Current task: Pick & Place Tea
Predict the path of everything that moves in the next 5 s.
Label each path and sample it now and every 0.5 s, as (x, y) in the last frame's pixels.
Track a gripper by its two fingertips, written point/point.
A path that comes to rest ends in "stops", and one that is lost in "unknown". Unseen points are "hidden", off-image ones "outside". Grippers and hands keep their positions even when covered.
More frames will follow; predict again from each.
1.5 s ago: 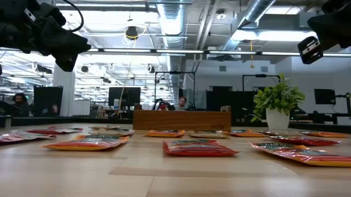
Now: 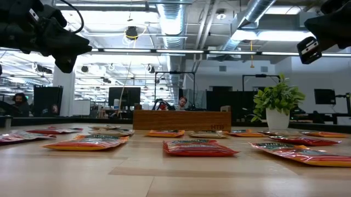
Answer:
robot's right gripper: (306, 24)/(306, 24) (303, 25)/(302, 25) (295, 19)/(295, 19) (319, 69)/(318, 69) (312, 90)/(311, 90) (319, 101)/(322, 101) (307, 103)/(321, 106) (303, 127)/(318, 125) (305, 138)/(318, 134) (307, 139)/(318, 136) (299, 138)/(312, 135)

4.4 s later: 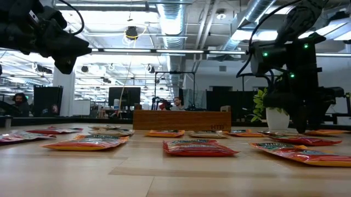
orange tea packet: (323, 132) (321, 132) (312, 133) (305, 133) (304, 132) (302, 132) (292, 132) (288, 132) (283, 128) (276, 120) (270, 112)
robot's right gripper: (306, 138)/(317, 136) (301, 138)/(313, 136) (285, 127)/(296, 125) (296, 126)/(306, 122) (303, 139)/(314, 136) (303, 140)/(313, 137) (294, 140)/(304, 138) (292, 140)/(300, 139) (295, 138)/(298, 138) (292, 130)/(292, 130) (277, 105)/(277, 105)

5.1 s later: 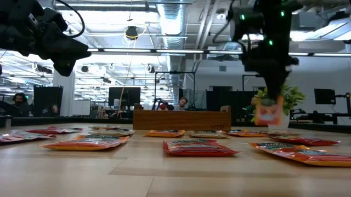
orange tea packet: (268, 111) (249, 103) (229, 96) (213, 91) (210, 96) (209, 100) (210, 112) (210, 113) stops
robot's right gripper: (272, 98)/(272, 98) (240, 62)/(240, 62) (219, 55)/(219, 55) (215, 84)/(215, 84) (211, 86)/(211, 86) (211, 87)/(211, 87) (210, 101)/(210, 101) (212, 102)/(212, 102) (213, 99)/(212, 96) (252, 81)/(248, 84) (258, 115)/(254, 114)

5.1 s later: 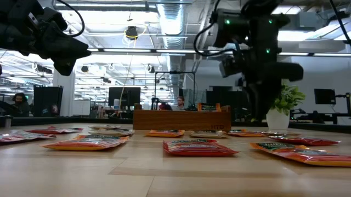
orange tea packet: (245, 134) (245, 134) (245, 134) (245, 134) (243, 133) (245, 132) (234, 115) (211, 88) (211, 90) (211, 91) (210, 102)
robot's right gripper: (258, 121)/(255, 120) (245, 122)/(242, 121) (243, 128)/(241, 127) (244, 132)/(242, 131) (242, 135)/(240, 134) (243, 134)/(243, 134) (235, 94)/(235, 94) (221, 71)/(221, 71) (221, 80)/(221, 80) (222, 81)/(222, 81) (220, 90)/(220, 90)

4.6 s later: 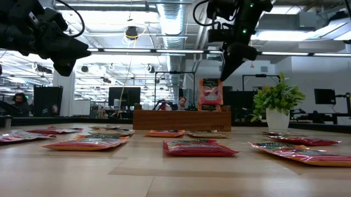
orange tea packet: (211, 91) (210, 105) (209, 111) (210, 114) stops
robot's right gripper: (221, 81)/(221, 81) (220, 95)/(220, 95) (219, 98)/(219, 98) (220, 99)/(220, 98) (224, 89)/(223, 88) (253, 43)/(247, 48) (268, 51)/(257, 58) (283, 108)/(268, 111) (278, 124)/(264, 126) (275, 129)/(262, 130) (281, 142)/(271, 142)

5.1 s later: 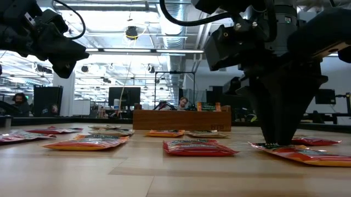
orange tea packet: (303, 154) (303, 154) (303, 154) (301, 152) (284, 141) (250, 108) (216, 76) (208, 83) (208, 99) (210, 107) (210, 107)
robot's right gripper: (280, 142)/(272, 142) (279, 142)/(273, 142) (288, 148)/(280, 148) (290, 155)/(289, 155) (273, 129)/(272, 129) (243, 50)/(243, 50) (216, 58)/(216, 58) (212, 81)/(212, 81) (209, 88)/(209, 88) (210, 95)/(210, 95) (210, 96)/(210, 96)

